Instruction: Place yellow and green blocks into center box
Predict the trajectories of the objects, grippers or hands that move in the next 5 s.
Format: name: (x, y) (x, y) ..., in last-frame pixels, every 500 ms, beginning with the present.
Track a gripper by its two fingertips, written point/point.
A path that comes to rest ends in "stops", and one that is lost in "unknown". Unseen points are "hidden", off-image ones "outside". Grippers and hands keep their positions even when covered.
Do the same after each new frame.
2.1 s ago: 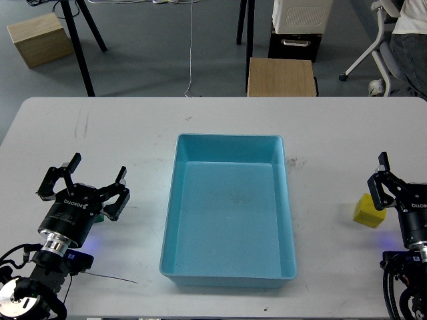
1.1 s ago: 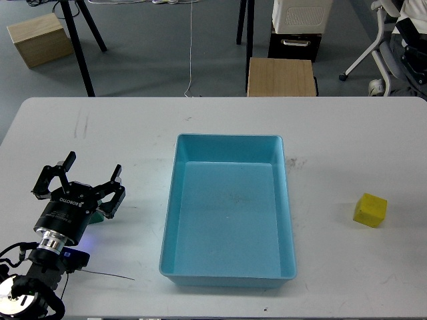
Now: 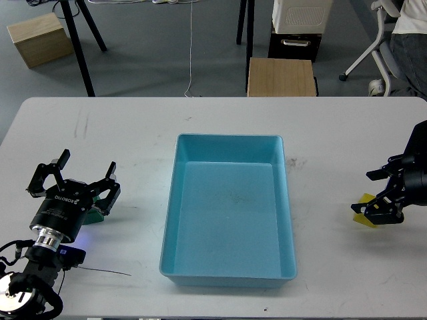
yellow block: (370, 210) (370, 210) (370, 210) (368, 208) (317, 110) (239, 159) (215, 200) (205, 217) stops
robot's left gripper: (73, 153)/(115, 165) (73, 155)/(115, 166) (72, 155)/(114, 167) (71, 157)/(113, 168) (70, 157)/(112, 168) (67, 154)/(110, 165) (70, 154)/(112, 165) (70, 152)/(112, 163) (23, 95)/(70, 121) outside outside
robot's right gripper: (354, 206)/(368, 176) (359, 219)/(373, 191) (364, 224)/(375, 202) (367, 211)/(370, 207) (310, 110)/(311, 108) (240, 159)/(239, 156) (221, 214)/(215, 185) (228, 208)/(225, 170) (186, 75)/(206, 36) (169, 45)/(194, 38) (329, 43)/(323, 64)

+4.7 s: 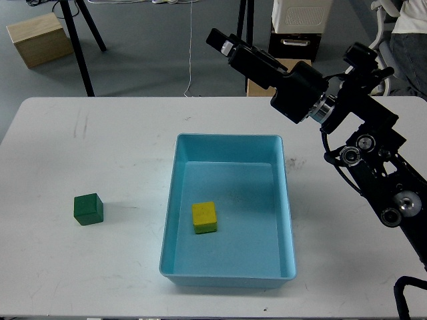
green block: (89, 209) (89, 209) (89, 209) (89, 209) (89, 208) (82, 203) (129, 128) (179, 152) (202, 189) (204, 204) (204, 205)
robot's left gripper: outside (68, 63)/(36, 45) (127, 185)/(111, 151) (102, 210)/(87, 179) (94, 212)/(83, 189) (86, 202)/(82, 195) (125, 102)/(121, 95) (211, 167)/(210, 158) (204, 192)/(202, 184) (210, 210)/(206, 187) (217, 207)/(208, 170)
robot's right gripper: (236, 30)/(248, 39) (379, 91)/(365, 114) outside/(414, 163) outside/(417, 168) outside/(417, 169) outside/(417, 169) outside/(424, 188) outside stops

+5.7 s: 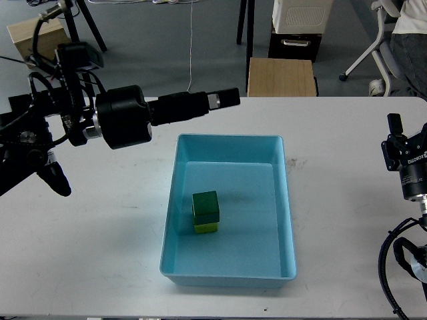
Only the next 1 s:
robot's left gripper: (222, 73)/(213, 80) (91, 84)/(135, 110) (74, 131)/(121, 136)
robot's right gripper: outside/(391, 111) outside/(375, 118) outside/(383, 153)

